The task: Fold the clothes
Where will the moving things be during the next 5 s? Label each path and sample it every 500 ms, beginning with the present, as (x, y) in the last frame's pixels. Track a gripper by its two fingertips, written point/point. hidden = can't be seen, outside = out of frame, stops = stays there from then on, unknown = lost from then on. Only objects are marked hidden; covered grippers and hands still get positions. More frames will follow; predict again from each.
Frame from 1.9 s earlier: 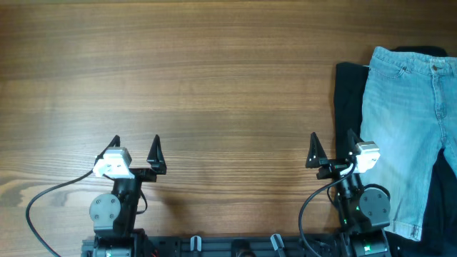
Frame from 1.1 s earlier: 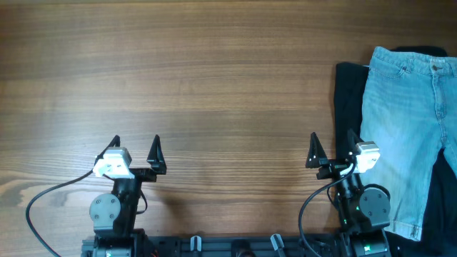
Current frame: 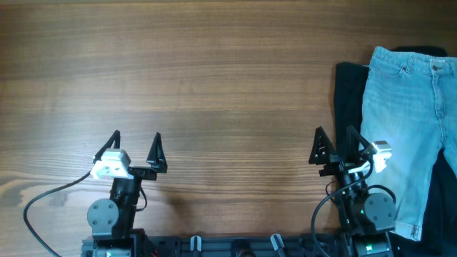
light blue denim shorts: (418, 134) (418, 134) (418, 134) (418, 134) (418, 134) (418, 134) (404, 120) (338, 111) (287, 111) (280, 112) (223, 120)
robot's left gripper: (119, 131)/(156, 133) (119, 114)/(154, 107) (131, 101)/(163, 90) (139, 108)/(170, 97) (149, 113)/(180, 102) (159, 110)/(190, 102) (158, 107)/(188, 100) (103, 94)/(138, 82) (168, 91)/(199, 89) (183, 107)/(195, 107) (111, 134)/(111, 133)
robot's right gripper: (318, 128)/(348, 127) (295, 81)/(329, 85) (340, 64)/(370, 81) (324, 69)/(350, 84) (343, 38)/(380, 49) (362, 67)/(383, 81) (376, 72)/(377, 73) (192, 86)/(218, 74) (270, 37)/(307, 38) (284, 47)/(319, 53) (287, 52)/(322, 58)

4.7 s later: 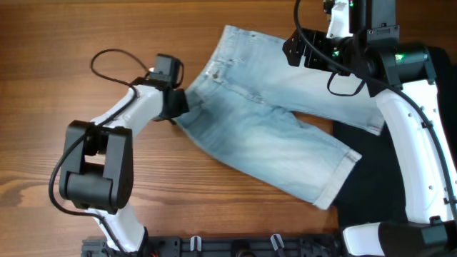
light blue denim shorts: (274, 113) (179, 127) (179, 127) (179, 127) (179, 127) (201, 114) (201, 114) (202, 113) (203, 113) (202, 110) (201, 105)
robot's left gripper: (175, 111)/(175, 111) (77, 155)/(77, 155) (90, 119)/(96, 113) (93, 123)/(103, 115) (91, 122)/(103, 111) (89, 122)/(104, 109) (98, 187)/(113, 163) (109, 176)/(111, 174) (119, 177)/(119, 177) stops
robot's right gripper: (284, 47)/(318, 53) (283, 69)/(310, 75) (268, 100)/(272, 101) (275, 68)/(285, 72) (258, 145)/(274, 146) (299, 99)/(315, 106) (302, 98)/(321, 106) (304, 102)/(323, 111) (299, 146)/(315, 157) (301, 161)/(307, 166) (302, 166)/(303, 166)

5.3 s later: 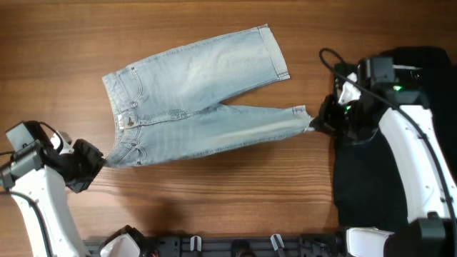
light blue denim shorts: (200, 101) (208, 102) (190, 101) (186, 101) (187, 103) (195, 114) (199, 113) (204, 116) stops
robot's left gripper: (104, 162)/(105, 162) (75, 147)/(75, 147) (85, 111)/(85, 111) (84, 128)/(96, 117) (116, 138)/(116, 138) (115, 145)/(116, 143) (112, 143)/(117, 139) (144, 129)/(147, 128) stops
robot's right gripper: (312, 125)/(313, 126) (313, 69)/(314, 69) (277, 51)/(280, 52) (267, 72)/(289, 81) (257, 87)/(259, 88) (275, 106)/(278, 106) (270, 75)/(274, 76) (278, 120)/(281, 120) (207, 94)/(207, 94) (238, 81)/(238, 81) (261, 86)/(264, 86)

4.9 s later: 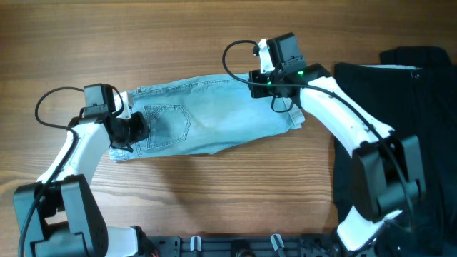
light blue denim shorts: (204, 116) (204, 116) (198, 118) (187, 122) (187, 121) (191, 119) (198, 118) (204, 118) (204, 118) (204, 118) (200, 114)
robot's left gripper: (142, 132)/(149, 129) (139, 134)/(149, 129) (107, 141)/(128, 122) (124, 133)/(125, 132) (118, 89)/(119, 88) (205, 104)/(206, 104) (206, 89)/(207, 89) (211, 92)/(228, 85) (180, 115)/(180, 115) (181, 129)/(182, 128) (171, 139)/(172, 138)
robot's right gripper: (250, 84)/(253, 84) (271, 85)/(278, 86) (267, 113)/(272, 114) (270, 116)/(272, 117) (274, 101)/(279, 102) (270, 101)/(274, 101) (250, 123)/(252, 122) (252, 124)/(263, 122) (236, 129)/(239, 128) (237, 113)/(243, 111) (246, 124)/(249, 123)

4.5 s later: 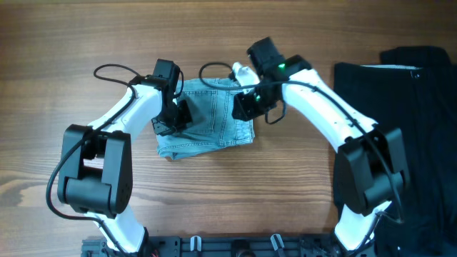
light blue denim shorts: (204, 118) (199, 114) (194, 111) (187, 106) (177, 99) (167, 93) (154, 88) (135, 87) (116, 85) (104, 84) (104, 84)
robot's left gripper: (181, 129)/(183, 128) (171, 139)/(172, 139) (145, 122)/(145, 122) (135, 138)/(153, 124) (171, 156)/(182, 131) (178, 129)/(178, 128) (105, 112)/(106, 112) (109, 139)/(121, 112) (94, 122)/(134, 118) (90, 129)/(131, 123) (90, 129)/(131, 123)
robot's right gripper: (235, 116)/(241, 113) (246, 124)/(249, 123) (229, 97)/(232, 96) (228, 121)/(231, 121) (227, 122)/(230, 122) (229, 123)/(231, 123) (249, 79)/(252, 79) (242, 81)/(256, 79) (265, 63)/(302, 57) (266, 67)/(303, 62) (266, 72)/(304, 64)

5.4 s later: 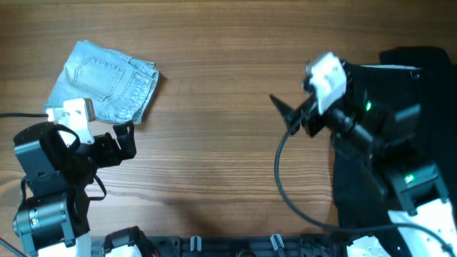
robot's left gripper: (90, 129)/(131, 123) (90, 129)/(131, 123) (90, 129)/(131, 123) (90, 129)/(131, 123) (100, 129)/(145, 132) (111, 134)/(152, 137) (115, 134)/(154, 137) stops
robot's right gripper: (272, 96)/(307, 64) (292, 145)/(331, 121) (285, 152)/(319, 131) stops

